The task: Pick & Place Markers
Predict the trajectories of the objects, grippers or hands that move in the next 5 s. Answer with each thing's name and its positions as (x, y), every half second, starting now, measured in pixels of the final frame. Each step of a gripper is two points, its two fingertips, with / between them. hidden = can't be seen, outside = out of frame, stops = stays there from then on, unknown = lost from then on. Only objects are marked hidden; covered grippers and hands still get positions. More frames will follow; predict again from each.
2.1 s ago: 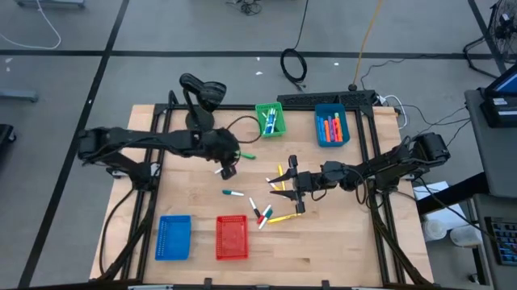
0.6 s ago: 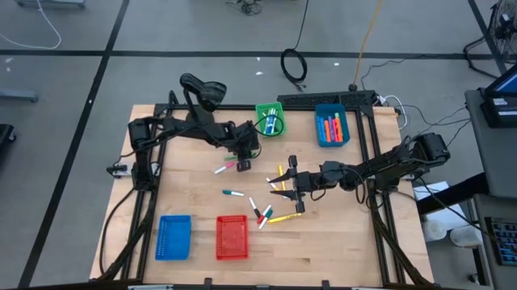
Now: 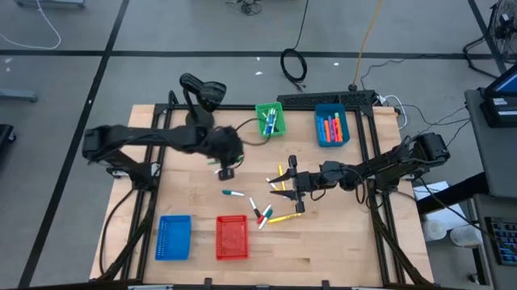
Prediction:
green highlighter: (225, 160) (188, 216) (183, 224) (178, 232) (174, 238) stops
yellow highlighter: (284, 217) (284, 217) (284, 217) (284, 217) (284, 217) (284, 217) hidden hidden hidden (279, 209) (263, 196)
robot's left gripper: (239, 158)/(239, 160) (205, 211)/(206, 213) (179, 225)/(181, 226) (176, 229)/(182, 230) (184, 221)/(190, 225) (210, 182)/(214, 191) (232, 180)/(232, 190) (226, 170)/(225, 180) stops
robot's right gripper: (269, 191)/(268, 183) (269, 191)/(268, 183) (270, 190)/(269, 181) (271, 188)/(270, 179) (273, 192)/(272, 184) (287, 211)/(286, 203) (276, 219)/(274, 212) (278, 224)/(276, 218) (278, 217)/(277, 215) (276, 209)/(276, 208) (250, 196)/(250, 195)

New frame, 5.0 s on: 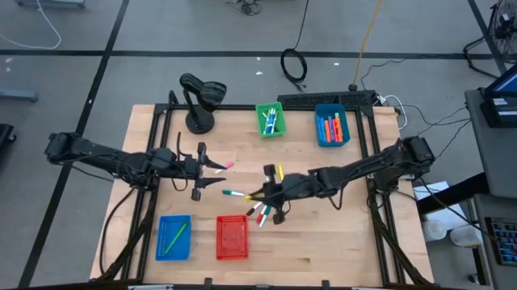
yellow highlighter: (263, 196) (259, 180) (258, 180) (257, 180) (233, 176) (207, 190) (195, 209) (186, 221) (178, 233) (178, 238) (178, 239)
robot's left gripper: (227, 169)/(226, 178) (235, 172)/(234, 181) (252, 173)/(251, 183) (262, 176)/(261, 184) (251, 178)/(251, 179) (218, 188)/(218, 189) (198, 230)/(198, 230) (186, 239)/(187, 240) (183, 238)/(185, 238) (173, 242)/(178, 243) (189, 230)/(194, 235)
robot's right gripper: (250, 196)/(250, 195) (245, 180)/(245, 179) (245, 180)/(245, 179) (246, 182)/(246, 180) (246, 186)/(245, 179) (268, 177)/(270, 164) (279, 172)/(280, 160) stops

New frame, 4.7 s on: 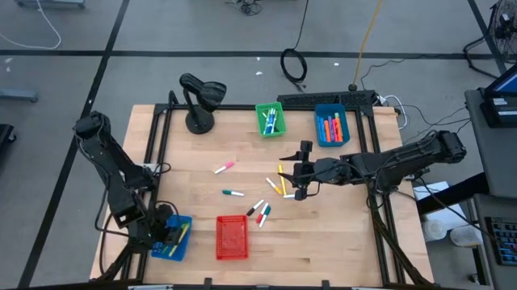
yellow highlighter: (282, 180) (282, 180) (282, 180) (282, 180) hidden hidden (282, 180) (282, 179) hidden (266, 176) (265, 181)
robot's left gripper: (169, 243)/(178, 244) (201, 210)/(202, 218) (222, 182)/(225, 193) (237, 175)/(236, 188) (252, 157)/(251, 170) (240, 153)/(237, 167) (232, 154)/(230, 168) (235, 158)/(233, 170) (237, 167)/(235, 179) (250, 174)/(247, 187) (261, 172)/(258, 186)
robot's right gripper: (279, 172)/(281, 159) (278, 174)/(279, 162) (279, 180)/(279, 167) (278, 169)/(279, 157) (282, 169)/(286, 160) (279, 174)/(285, 166) (276, 176)/(282, 169) (279, 175)/(280, 174) (267, 168)/(268, 167) (252, 179)/(252, 177) (252, 182)/(252, 180)

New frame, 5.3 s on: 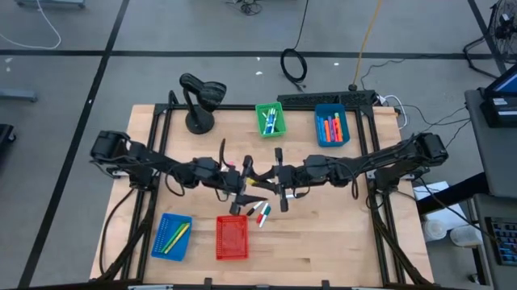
yellow highlighter: (265, 181) (263, 183) (212, 192) (197, 210) (183, 229) (176, 237) stops
robot's left gripper: (271, 183)/(268, 198) (268, 188)/(267, 190) (233, 191)/(233, 192) (197, 222)/(197, 223) (180, 233)/(182, 233) (181, 229)/(185, 233) (186, 191)/(186, 200) (203, 214)/(199, 223) (187, 178)/(185, 186) (199, 179)/(197, 187) (199, 179)/(198, 186)
robot's right gripper: (252, 182)/(252, 180) (253, 187)/(253, 184) (265, 193)/(264, 188) (267, 197)/(266, 192) (267, 196)/(266, 192) (267, 196)/(266, 192) (271, 197)/(270, 194) (272, 197)/(272, 194) (280, 198)/(280, 195) (295, 196)/(294, 187) (293, 201)/(292, 192)

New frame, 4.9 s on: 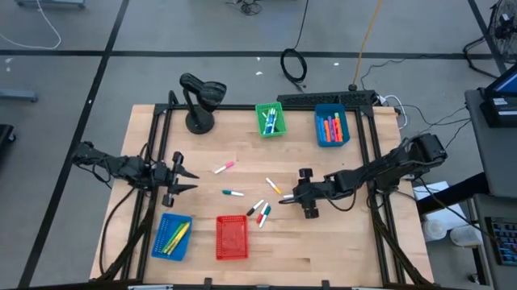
white marker with black cap: (294, 196) hidden hidden (281, 212) (263, 223) (241, 238) (233, 243) (234, 245) stops
robot's right gripper: (293, 200)/(292, 191) (295, 202)/(294, 195) (298, 199)/(298, 198) (277, 213)/(276, 212) (257, 232)/(257, 231) (229, 250)/(229, 249) (226, 250)/(223, 245) (235, 228)/(232, 221) (273, 181)/(275, 174) (271, 186)/(274, 179) (279, 189)/(280, 185)

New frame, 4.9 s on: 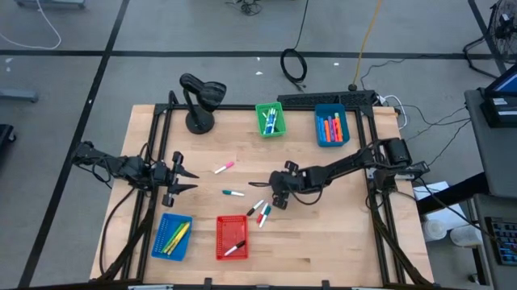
white marker with yellow cap: hidden hidden (274, 196) (257, 227) (237, 248) (233, 236) (232, 229) stops
robot's right gripper: (277, 189)/(279, 184) (282, 190)/(282, 189) (268, 202)/(268, 201) (254, 230)/(254, 229) (235, 251)/(234, 249) (234, 251)/(231, 246) (251, 235)/(248, 228) (268, 219)/(265, 213) (267, 220)/(264, 214) (271, 218)/(269, 215) (271, 221)/(270, 220)

